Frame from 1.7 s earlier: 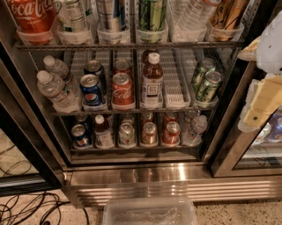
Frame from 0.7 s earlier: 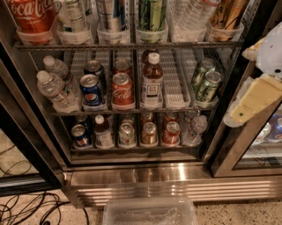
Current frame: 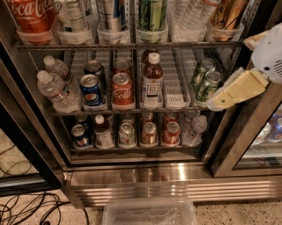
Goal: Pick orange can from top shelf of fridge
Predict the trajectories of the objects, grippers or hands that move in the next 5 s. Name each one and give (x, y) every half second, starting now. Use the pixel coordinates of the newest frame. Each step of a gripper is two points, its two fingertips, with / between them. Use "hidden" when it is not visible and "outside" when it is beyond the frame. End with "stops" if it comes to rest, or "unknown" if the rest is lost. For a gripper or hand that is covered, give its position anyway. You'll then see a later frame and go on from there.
robot gripper: (210, 105)/(245, 42) (204, 90)/(253, 33) (199, 76)/(259, 28) (197, 62)/(269, 22) (196, 55)/(273, 19) (197, 50)/(269, 17) (199, 38)/(257, 13) (208, 32)/(255, 13) (213, 32)/(261, 14) (211, 31)/(259, 14) (213, 28)/(257, 12)

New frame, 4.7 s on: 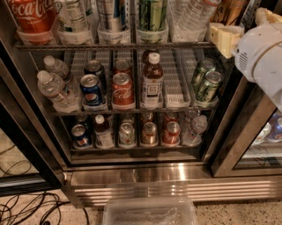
clear water bottle: (198, 10) (198, 10) (198, 10) (198, 10) (198, 10) (198, 10) (196, 9) (193, 9) stops
robot gripper: (211, 31)/(258, 14) (214, 26)/(257, 11) (216, 22)/(256, 9) (218, 19)/(255, 7) (216, 18)/(252, 7) (213, 19)/(251, 7) (210, 17)/(246, 5) (209, 14)/(243, 4) (208, 12)/(242, 3) stops

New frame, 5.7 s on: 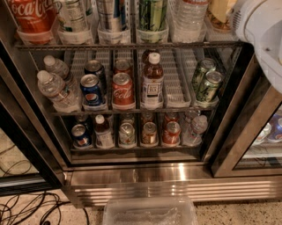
orange can: (226, 6) (228, 2) (234, 3) (246, 18) (254, 30) (259, 37) (263, 37) (248, 52) (212, 78) (178, 106) (145, 136)
robot gripper: (208, 4)/(242, 0) (211, 0)/(244, 0) (216, 1)/(250, 0) (226, 18)/(260, 7) (232, 33)/(265, 16) (234, 43)/(269, 24) (238, 44)/(273, 25) (222, 61)/(254, 37) (188, 90)/(214, 57) (155, 123)/(175, 79) (121, 161)/(140, 105)

